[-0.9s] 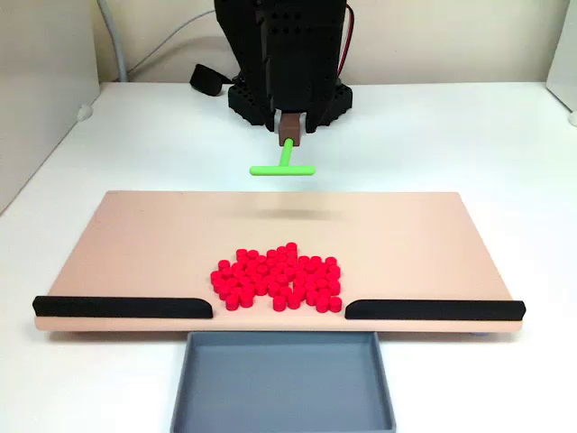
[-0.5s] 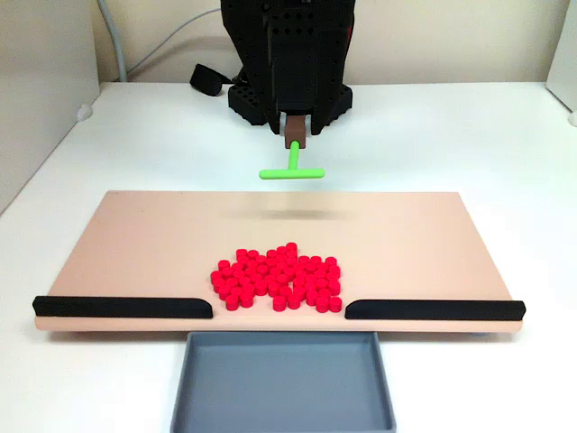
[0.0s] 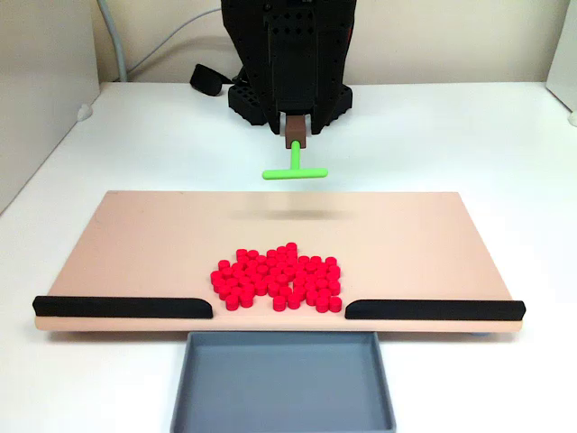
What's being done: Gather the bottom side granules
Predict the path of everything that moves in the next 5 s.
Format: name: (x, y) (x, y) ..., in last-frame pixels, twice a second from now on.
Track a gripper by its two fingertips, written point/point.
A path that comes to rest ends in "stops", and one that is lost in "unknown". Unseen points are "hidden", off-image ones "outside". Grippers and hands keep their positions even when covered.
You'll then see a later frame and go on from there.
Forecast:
green T-shaped pusher with brown handle: (296, 152) (296, 152) (288, 152) (287, 166) (282, 185) (275, 204) (276, 210) (281, 215) (285, 224) (287, 232) (287, 235)
black robot gripper: (279, 133)/(313, 134) (279, 133)/(313, 134) (270, 133)/(306, 133) (270, 149)/(303, 149) (265, 167)/(299, 167) (259, 186)/(293, 186) (259, 192)/(294, 192) (265, 196)/(299, 196) (267, 205)/(302, 205) (269, 213)/(304, 213) (269, 216)/(304, 216)

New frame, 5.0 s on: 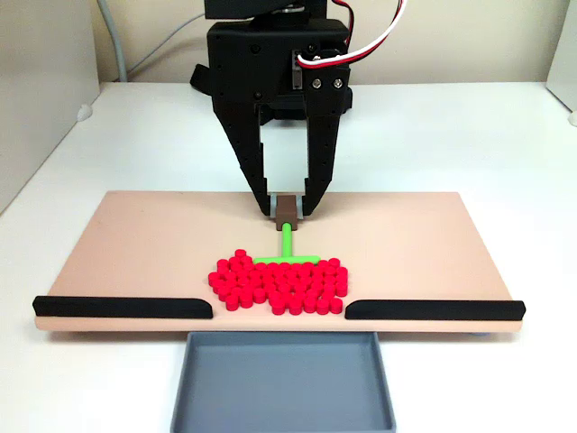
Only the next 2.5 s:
green T-shaped pusher with brown handle: (287, 235) (299, 212) (288, 144) (285, 144) (282, 144) (280, 143)
black robot gripper: (269, 216)/(304, 216) (282, 194)/(319, 194) (271, 129)/(307, 129) (268, 128)/(303, 128) (265, 128)/(300, 128) (263, 127)/(298, 127)

